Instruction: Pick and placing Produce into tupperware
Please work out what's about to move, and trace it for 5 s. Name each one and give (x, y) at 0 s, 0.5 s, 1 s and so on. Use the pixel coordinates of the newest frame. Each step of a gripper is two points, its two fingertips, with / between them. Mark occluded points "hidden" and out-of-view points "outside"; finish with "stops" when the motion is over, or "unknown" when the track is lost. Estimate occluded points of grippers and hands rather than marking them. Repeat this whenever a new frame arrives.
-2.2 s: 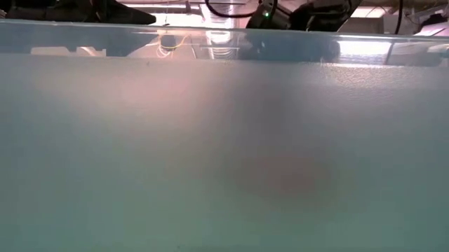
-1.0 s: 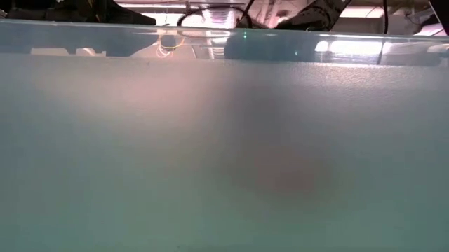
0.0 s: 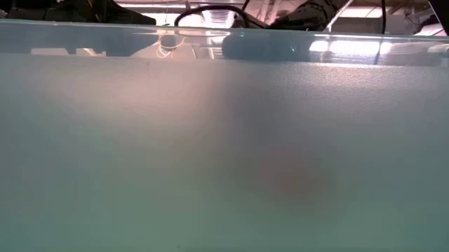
left gripper: (156, 21)/(158, 36) (156, 21)/(158, 37) (156, 21)/(158, 37) (156, 23)/(158, 40) (155, 26)/(159, 45) (154, 29)/(159, 48) stops
right gripper: (236, 168)/(259, 168) (236, 169)/(258, 169) (236, 171)/(258, 171) (239, 172)/(260, 172) (233, 169)/(254, 169) (223, 166)/(249, 166) (216, 162)/(249, 162) (216, 160)/(251, 160) (217, 157)/(251, 157) stops

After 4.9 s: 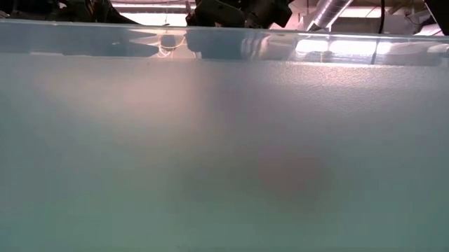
right gripper: (217, 155)/(251, 155) (219, 154)/(253, 154) (219, 154)/(253, 154) (219, 155)/(253, 155) (219, 155)/(253, 155) (219, 157)/(253, 157) (219, 159)/(253, 159) (218, 158)/(252, 158) (217, 158)/(251, 158) (216, 161)/(250, 161) (214, 166)/(248, 166)

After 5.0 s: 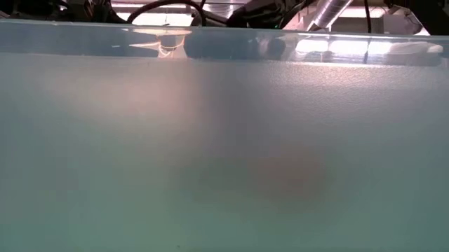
right gripper: (214, 166)/(248, 166) (212, 168)/(246, 168) (212, 168)/(246, 168) (210, 169)/(243, 169) (205, 170)/(239, 170) (204, 171)/(237, 171) (206, 171)/(236, 171) (210, 171)/(233, 171) (212, 171)/(232, 171) (213, 168)/(233, 168) (216, 159)/(236, 159)

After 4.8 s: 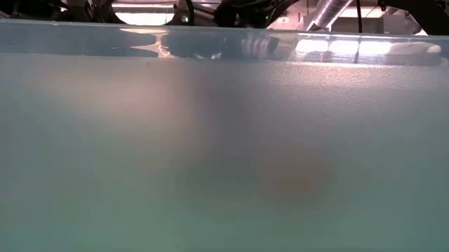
dark round produce: hidden hidden hidden hidden hidden (186, 190) (174, 193) stops
left gripper: (156, 39)/(159, 54) (156, 39)/(159, 54) (156, 39)/(159, 54) (156, 39)/(159, 54) (156, 39)/(159, 54) (155, 40)/(155, 55) (148, 38)/(143, 53) (125, 19)/(121, 36) (112, 12)/(109, 28) (110, 13)/(107, 28) (110, 15)/(107, 28)
right gripper: (215, 164)/(235, 164) (218, 152)/(238, 152) (220, 140)/(240, 140) (226, 131)/(245, 131) (227, 126)/(248, 126) (221, 126)/(247, 126) (210, 126)/(242, 126) (199, 126)/(231, 126) (191, 131)/(224, 131) (188, 134)/(220, 134) (186, 133)/(218, 133)

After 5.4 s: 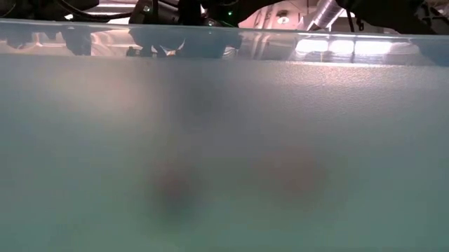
left gripper: (110, 17)/(107, 29) (110, 17)/(109, 29) (111, 17)/(110, 29) (111, 18)/(110, 31) (111, 19)/(109, 34) (110, 18)/(109, 36) (107, 13)/(111, 30) (104, 9)/(113, 26) (106, 13)/(114, 29) (108, 16)/(114, 33) (110, 19)/(115, 36)
right gripper: (184, 133)/(217, 133) (184, 132)/(216, 132) (184, 132)/(214, 132) (184, 130)/(214, 130) (184, 128)/(214, 128) (186, 126)/(217, 126) (199, 128)/(230, 128) (210, 131)/(240, 131) (212, 138)/(243, 138) (214, 145)/(245, 145) (216, 151)/(246, 151)

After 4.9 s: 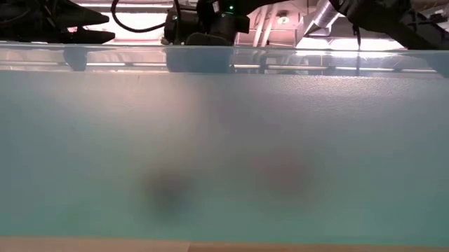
left gripper: (109, 19)/(115, 36) (110, 20)/(115, 36) (111, 20)/(116, 36) (112, 21)/(116, 37) (112, 21)/(116, 37) (112, 22)/(116, 37) (112, 23)/(116, 38) (113, 25)/(116, 39) (115, 30)/(116, 43) (114, 34)/(113, 47) (114, 39)/(113, 54)
right gripper: (216, 150)/(247, 150) (214, 155)/(245, 155) (212, 159)/(242, 159) (210, 163)/(240, 163) (212, 164)/(234, 164) (213, 163)/(233, 163) (215, 161)/(234, 161) (226, 155)/(246, 155) (238, 153)/(257, 153) (243, 158)/(262, 158) (245, 164)/(264, 164)

